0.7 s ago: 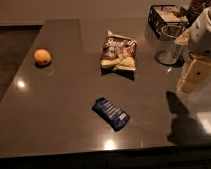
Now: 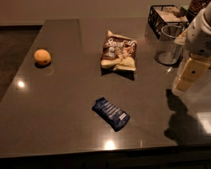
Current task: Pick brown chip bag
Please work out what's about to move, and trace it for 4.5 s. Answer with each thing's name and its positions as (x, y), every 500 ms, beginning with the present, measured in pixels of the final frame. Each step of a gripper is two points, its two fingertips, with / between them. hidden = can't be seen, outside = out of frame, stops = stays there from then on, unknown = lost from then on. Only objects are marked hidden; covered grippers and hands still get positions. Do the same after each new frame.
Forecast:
brown chip bag: (119, 52) (119, 52) (119, 52) (119, 52) (119, 52) (117, 51) (115, 51) (113, 51) (107, 50) (97, 46)
robot gripper: (176, 93)/(176, 41) (163, 86)/(169, 41) (150, 80)/(163, 41) (138, 77)/(152, 43) (123, 77)/(137, 46) (112, 73)/(127, 45) (108, 69)/(122, 48) (110, 65)/(118, 53) (109, 57)/(113, 51) (102, 46)/(105, 42)

